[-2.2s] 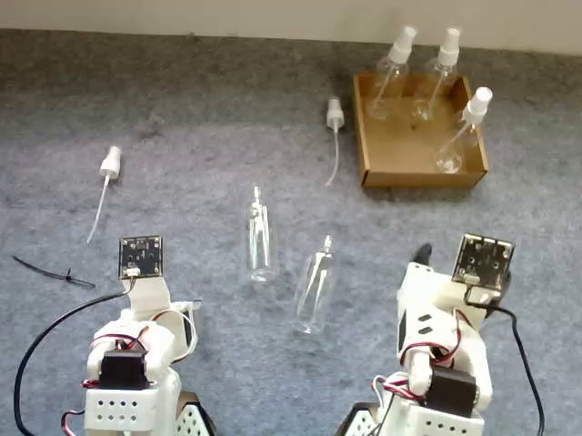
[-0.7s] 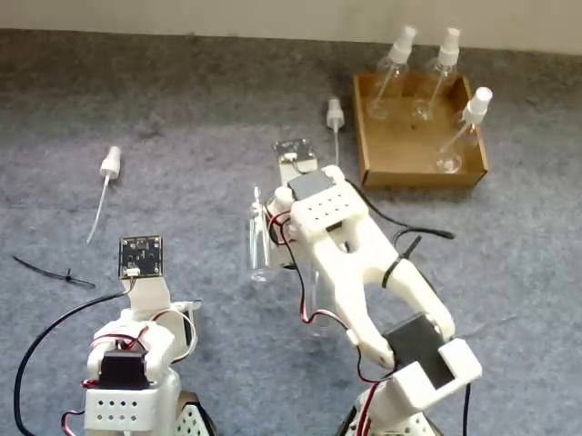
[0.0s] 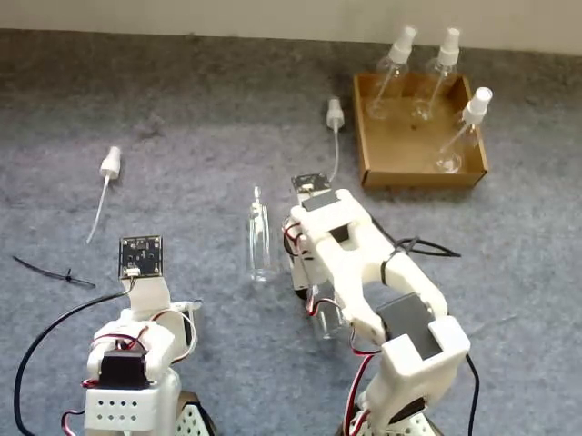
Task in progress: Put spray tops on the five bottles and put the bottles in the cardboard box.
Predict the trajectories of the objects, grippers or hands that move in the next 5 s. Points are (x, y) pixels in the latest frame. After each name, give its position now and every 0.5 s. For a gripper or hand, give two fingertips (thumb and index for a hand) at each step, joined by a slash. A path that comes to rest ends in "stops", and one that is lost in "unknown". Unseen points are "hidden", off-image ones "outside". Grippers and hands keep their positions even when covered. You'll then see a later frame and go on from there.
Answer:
white spray top with tube: (107, 177) (107, 177) (107, 177) (107, 177) (107, 177) (108, 179) hidden hidden hidden hidden (157, 214)
left gripper: (164, 320)/(189, 320) (124, 289)/(158, 290) (58, 241)/(92, 242) (52, 191)/(86, 189) (84, 150)/(119, 147) (102, 160)/(126, 154) (89, 141)/(108, 142) (36, 138)/(56, 140) (75, 157)/(95, 159) (113, 177)/(133, 178) (151, 196)/(172, 197)
right gripper: (302, 295)/(340, 289) (320, 266)/(358, 259) (330, 269)/(368, 259) (330, 274)/(368, 263) (330, 274)/(368, 263) (330, 274)/(368, 263) (330, 274)/(368, 263) (330, 274)/(368, 263) (325, 276)/(363, 264) (320, 279)/(357, 264) (315, 281)/(351, 264)

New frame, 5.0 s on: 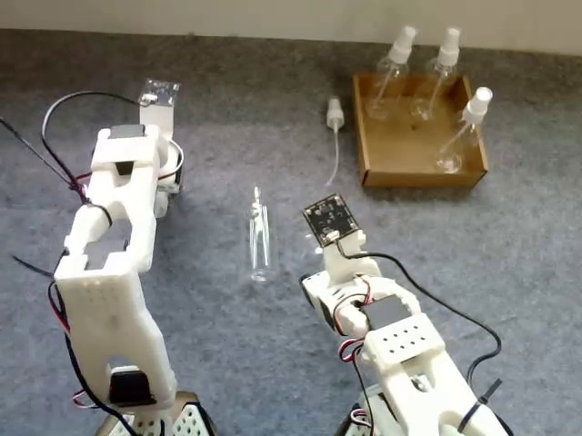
clear plastic bottle: hidden hidden hidden hidden hidden hidden (281, 248) (279, 258) (280, 265) (288, 266) (290, 270)
white spray top with tube: (157, 214) (157, 212) (157, 211) (160, 214) (158, 215) (141, 210) (124, 205) (183, 170) (239, 146) (272, 162) (278, 169)
left gripper: (151, 196)/(172, 197) (149, 192)/(172, 193) (149, 190)/(173, 192) (152, 198)/(175, 204) (150, 201)/(172, 206) (126, 194)/(159, 194) (103, 186)/(145, 183) (159, 145)/(205, 146) (214, 116)/(260, 121) (256, 132)/(296, 142) (265, 140)/(302, 151)
right gripper: (315, 281)/(351, 264) (315, 281)/(351, 264) (315, 281)/(351, 264) (315, 281)/(351, 264) (309, 278)/(345, 260) (279, 262)/(314, 241) (249, 247)/(284, 221) (249, 258)/(284, 230) (250, 266)/(287, 238) (256, 263)/(298, 239) (260, 272)/(299, 248)

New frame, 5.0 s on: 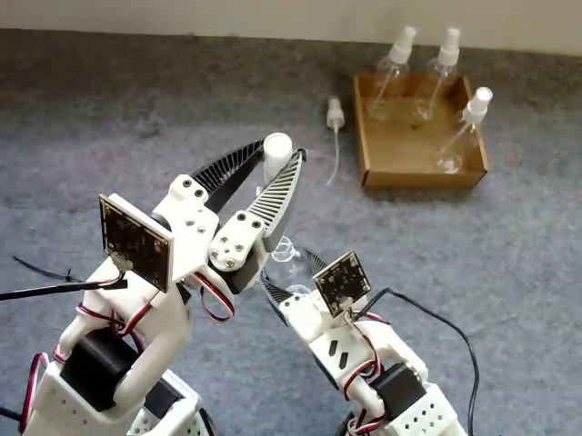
clear plastic bottle: (290, 270) (291, 271) (291, 272) (291, 272) (295, 269) (296, 262) (296, 255) (296, 247) stops
white spray top with tube: (278, 169) (281, 170) (283, 170) (283, 167) (289, 177) (287, 183) (283, 187) (279, 192) (280, 196) (280, 201) (282, 204)
left gripper: (265, 140)/(302, 151) (268, 141)/(305, 151) (271, 141)/(307, 151) (270, 138)/(306, 147) (277, 150)/(312, 159) (275, 157)/(310, 165) (269, 162)/(305, 170) (264, 167)/(300, 174) (265, 172)/(301, 180) (266, 178)/(301, 186) (269, 181)/(303, 190)
right gripper: (260, 272)/(299, 248) (261, 275)/(301, 250) (262, 276)/(303, 252) (262, 275)/(303, 252) (266, 275)/(307, 248) (267, 271)/(309, 241) (266, 265)/(310, 232) (265, 260)/(311, 224) stops

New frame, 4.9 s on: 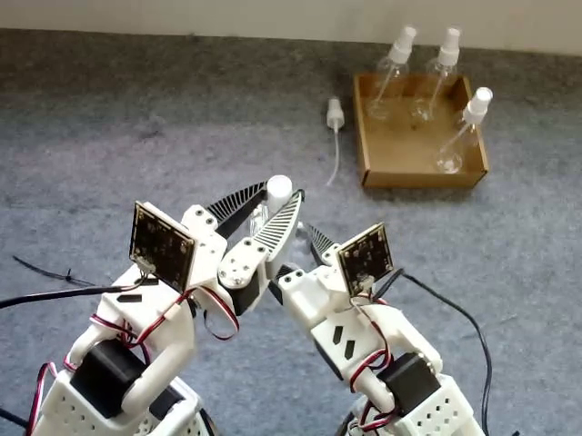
clear plastic bottle: (293, 247) (298, 246) (303, 244) (311, 243) (315, 241) (317, 239) (326, 235) (330, 234) (326, 235) (339, 226) (373, 194)
white spray top with tube: (281, 204) (286, 202) (291, 200) (301, 199) (309, 203) (314, 203) (328, 198) (333, 196) (329, 198) (340, 194) (370, 165)
left gripper: (267, 182)/(302, 191) (273, 179)/(307, 189) (279, 177)/(312, 187) (289, 176)/(323, 187) (298, 180)/(332, 193) (299, 172)/(340, 196) (289, 158)/(334, 186) (287, 147)/(333, 174) (293, 138)/(340, 165) (264, 137)/(310, 161) (191, 163)/(235, 175)
right gripper: (264, 261)/(306, 223) (268, 259)/(311, 221) (273, 256)/(316, 219) (280, 254)/(325, 216) (282, 241)/(330, 213) (281, 230)/(334, 211) (290, 230)/(346, 209) (294, 233)/(351, 209) (291, 236)/(348, 210) (306, 220)/(361, 198) (343, 173)/(393, 162)

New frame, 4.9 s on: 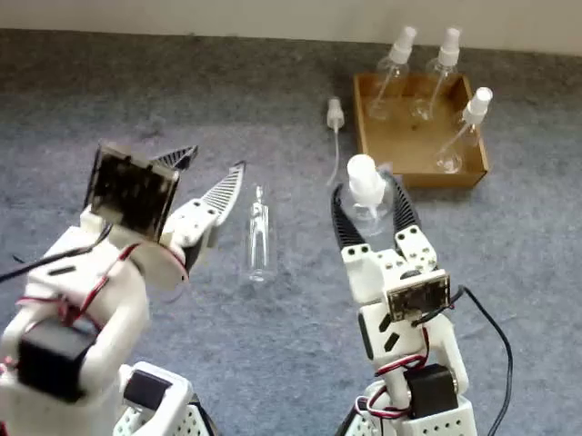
clear plastic bottle: (370, 209) (384, 133) (373, 94) (394, 90) (394, 92) (394, 93) (394, 95) (392, 100) (393, 103) (401, 109) (405, 113)
white spray top with tube: (366, 184) (386, 89) (375, 51) (406, 51) (402, 56) (400, 58) (398, 59) (397, 65) (398, 68) (409, 73) (414, 77)
left gripper: (196, 147)/(244, 163) (171, 225)/(201, 227) (176, 242)/(203, 241) (176, 242)/(203, 241) (176, 242)/(203, 241) (178, 242)/(205, 242) stops
right gripper: (339, 184)/(389, 173) (357, 130)/(407, 122) (351, 87)/(397, 82) (375, 84)/(416, 85) (375, 85)/(415, 87) (374, 87)/(415, 88) (374, 89)/(415, 90) (373, 91)/(414, 93) (374, 92)/(415, 94) (378, 103)/(424, 106) (381, 110)/(432, 113)
human hand: outside outside outside (549, 412)/(564, 432) (527, 385)/(527, 424) (516, 400)/(519, 429) (506, 416)/(512, 433) (502, 425)/(510, 434) (511, 431)/(524, 434) (524, 430)/(547, 434) (531, 419)/(564, 434)

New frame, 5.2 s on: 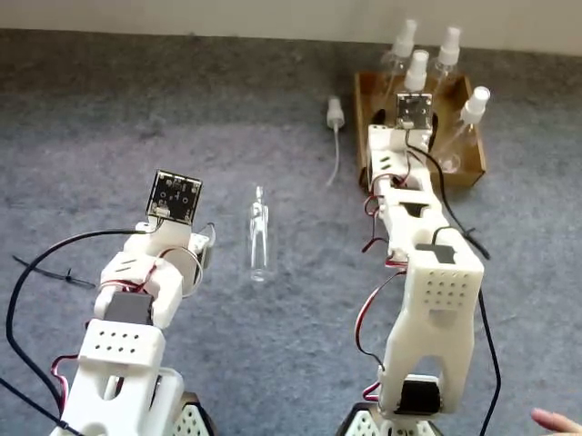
right gripper: (381, 110)/(435, 114) (387, 89)/(442, 92) (387, 89)/(442, 92) (383, 88)/(438, 90) (381, 85)/(437, 88) (392, 51)/(451, 55) (415, 15)/(486, 18) (449, 21)/(528, 31) (406, 81)/(472, 91) (303, 138)/(359, 130) (286, 160)/(338, 155)
human hand: (533, 414)/(568, 434) (538, 421)/(568, 402) (532, 422)/(559, 406) (527, 423)/(550, 410) (543, 424)/(564, 411) outside outside outside outside outside outside

